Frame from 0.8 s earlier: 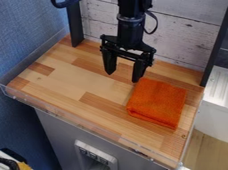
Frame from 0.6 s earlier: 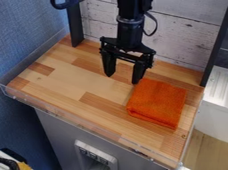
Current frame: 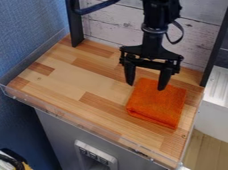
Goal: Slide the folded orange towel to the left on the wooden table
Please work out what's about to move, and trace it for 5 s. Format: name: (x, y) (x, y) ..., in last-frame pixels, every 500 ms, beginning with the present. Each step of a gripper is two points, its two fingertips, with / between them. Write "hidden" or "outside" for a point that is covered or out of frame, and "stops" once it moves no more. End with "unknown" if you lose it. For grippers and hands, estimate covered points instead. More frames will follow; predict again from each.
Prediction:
folded orange towel: (157, 103) (157, 103) (157, 103) (157, 103) (157, 103) (157, 103) (157, 103) (155, 102) (150, 101) (143, 99) (138, 98)
black robot gripper: (130, 85)/(160, 90) (145, 90)/(168, 91) (150, 99)/(165, 100) (155, 108)/(161, 108) (152, 109)/(156, 109) (150, 104)/(155, 105) (150, 105)/(154, 105) (148, 105)/(152, 106) (142, 102)/(146, 103) (134, 99)/(138, 101) (128, 89)/(144, 94)

